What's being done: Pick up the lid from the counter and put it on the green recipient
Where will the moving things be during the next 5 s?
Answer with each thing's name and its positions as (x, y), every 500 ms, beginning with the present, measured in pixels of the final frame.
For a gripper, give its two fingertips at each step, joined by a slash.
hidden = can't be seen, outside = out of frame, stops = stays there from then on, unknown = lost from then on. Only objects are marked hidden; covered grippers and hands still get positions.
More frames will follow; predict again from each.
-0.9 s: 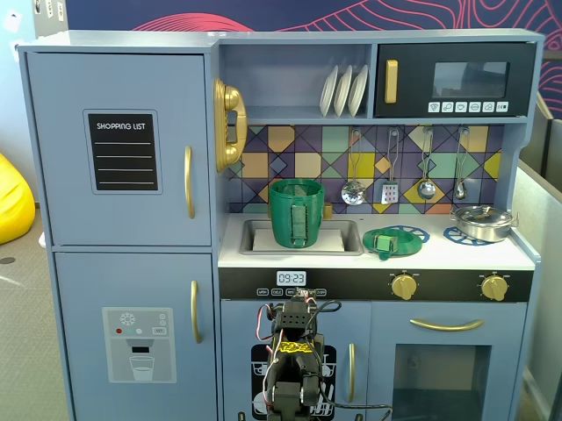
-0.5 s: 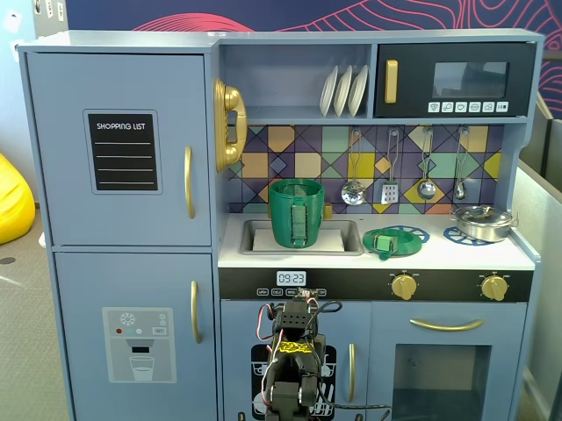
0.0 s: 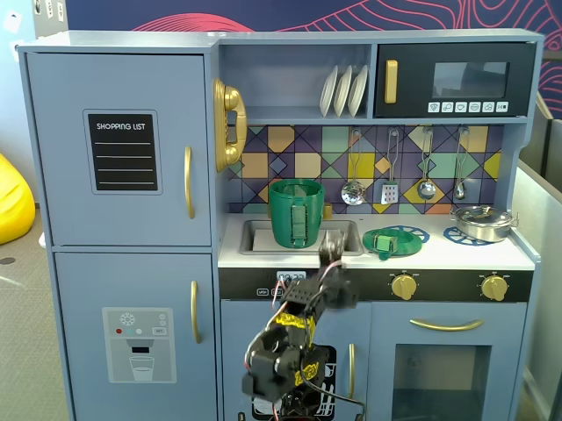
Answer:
green round lid: (393, 242) (393, 242) (393, 242) (393, 242) (355, 209) (318, 176) (306, 173) (301, 179) (295, 184) stops
black robot gripper: (330, 281)/(349, 281) (359, 239)/(384, 239) (368, 241)/(388, 241) (377, 243)/(393, 243) (343, 210)/(359, 210) (310, 178)/(325, 178) (300, 175)/(315, 175) (297, 179)/(312, 179) (293, 183)/(309, 183) (290, 194)/(309, 194) (288, 213)/(308, 213)

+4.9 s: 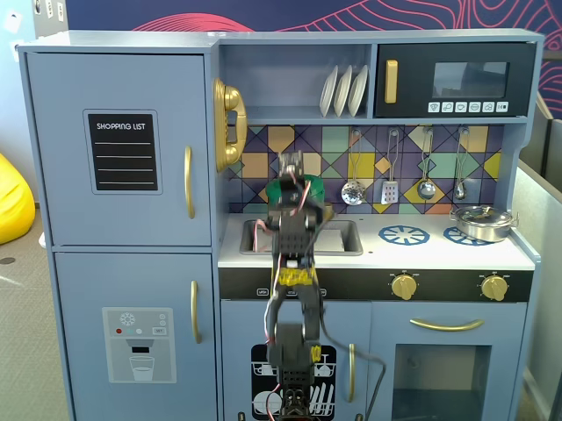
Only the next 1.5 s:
black robot gripper: (288, 203)/(309, 203) (290, 249)/(305, 249) (292, 294)/(302, 294) (293, 321)/(299, 321)

